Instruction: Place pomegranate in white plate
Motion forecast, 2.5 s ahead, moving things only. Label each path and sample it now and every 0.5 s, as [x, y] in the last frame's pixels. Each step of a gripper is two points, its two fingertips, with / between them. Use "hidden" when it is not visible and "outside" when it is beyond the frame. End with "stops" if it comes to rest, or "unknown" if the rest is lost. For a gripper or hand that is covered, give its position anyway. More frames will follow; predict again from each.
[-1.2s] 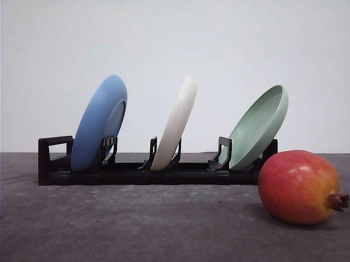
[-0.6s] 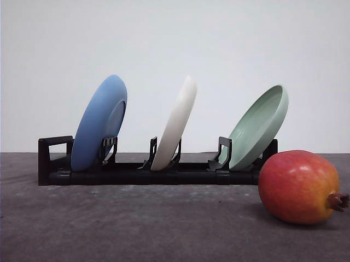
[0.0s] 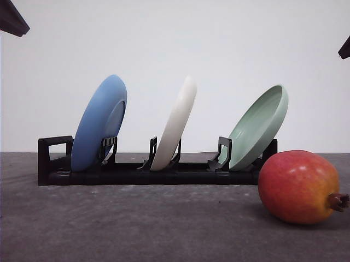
robot's left gripper: [26, 17]/[28, 16] [28, 16]/[44, 3] [103, 18]/[121, 8] [161, 68]/[184, 63] [187, 85]/[207, 81] [198, 95]/[199, 95]
robot's right gripper: [347, 52]/outside [341, 47]/outside stops

